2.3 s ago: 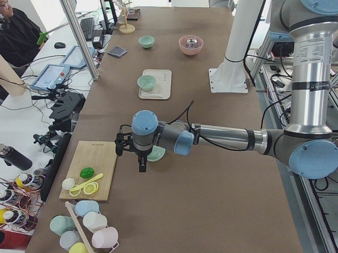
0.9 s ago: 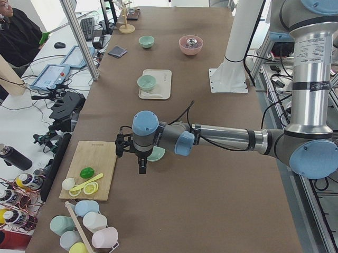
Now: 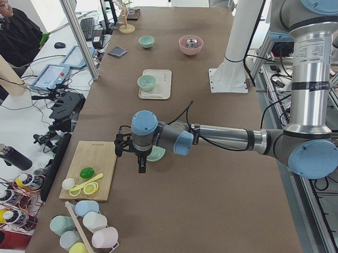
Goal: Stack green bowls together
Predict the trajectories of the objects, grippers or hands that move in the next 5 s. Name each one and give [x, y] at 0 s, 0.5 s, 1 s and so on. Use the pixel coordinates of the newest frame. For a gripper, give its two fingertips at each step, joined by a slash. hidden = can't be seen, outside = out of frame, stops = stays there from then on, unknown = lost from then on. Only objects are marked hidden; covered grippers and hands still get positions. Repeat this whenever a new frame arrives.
green bowl: [154, 151] [154, 151] [154, 151] [154, 151] [154, 151] [153, 151] [152, 152] [152, 152] [148, 146] [144, 138] [140, 130]
robot's left gripper: [142, 169]/[142, 151] [140, 167]/[140, 148] [138, 161]/[138, 144] [139, 166]/[140, 150] [142, 165]/[142, 150] [147, 167]/[147, 152] [148, 166]/[149, 155] [150, 162]/[150, 158] [150, 161]/[151, 159] [153, 154]/[153, 153] [145, 141]/[145, 141]
robot's right gripper: [170, 3]/outside [169, 3]/outside [168, 4]/outside [167, 5]/[167, 1] [164, 6]/[164, 2] [164, 7]/[163, 3] [164, 8]/[163, 4] [164, 9]/[163, 4] [164, 9]/[163, 4] [164, 9]/[163, 4] [161, 10]/[161, 6]

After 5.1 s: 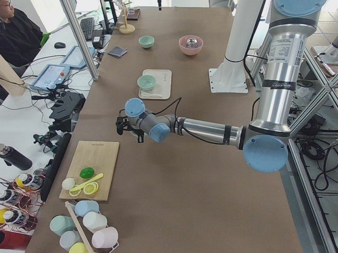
green bowl: [139, 128] [135, 117] [131, 106] [128, 97] [130, 90] [132, 84] stops
robot's left gripper: [142, 138]/[142, 137] [136, 125]/[136, 124] [133, 116]/[132, 115] [133, 103]/[133, 102] [136, 90]/[136, 89] [138, 88]/[138, 87] stops
robot's right gripper: [161, 11]/[160, 7] [155, 18]/[154, 13] [149, 27]/[148, 22] [146, 33]/[146, 28] [147, 38]/[147, 33] [147, 40]/[147, 35] [148, 40]/[148, 38] stops

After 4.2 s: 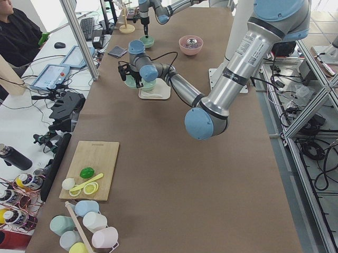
green bowl: [133, 81] [133, 81] [133, 81] [134, 80] [136, 78] [138, 76] [141, 75] [144, 75] [147, 76] stops
robot's left gripper: [138, 87]/[138, 87] [138, 87]/[138, 87] [138, 87]/[138, 87] [139, 87]/[139, 86] [143, 85]/[142, 85] [146, 81]/[146, 80] [145, 81]/[144, 80] [147, 79]/[147, 79] [150, 81]/[150, 80] stops

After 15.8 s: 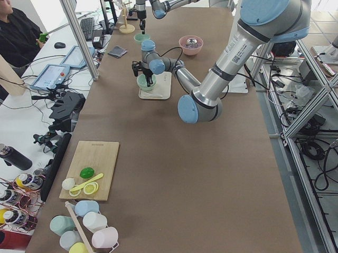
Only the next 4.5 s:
green bowl: [142, 39] [142, 39] [142, 39] [142, 39] [142, 39] [141, 39] [139, 39] [139, 41] [142, 48] [144, 55]
robot's left gripper: [149, 86]/[149, 86] [149, 86]/[149, 86] [149, 86]/[149, 86] [149, 86]/[149, 86] [149, 88]/[148, 84] [149, 88]/[146, 79] [146, 90]/[143, 80] [142, 99]/[142, 88] [142, 102]/[142, 92] [142, 104]/[142, 93]
robot's right gripper: [144, 35]/[144, 35] [144, 35]/[144, 35] [144, 35]/[144, 35] [144, 35]/[144, 35] [144, 35]/[144, 35] [144, 35]/[144, 35] [144, 34]/[144, 34] [141, 37]/[141, 37] [142, 43]/[142, 43] [147, 55]/[147, 55]

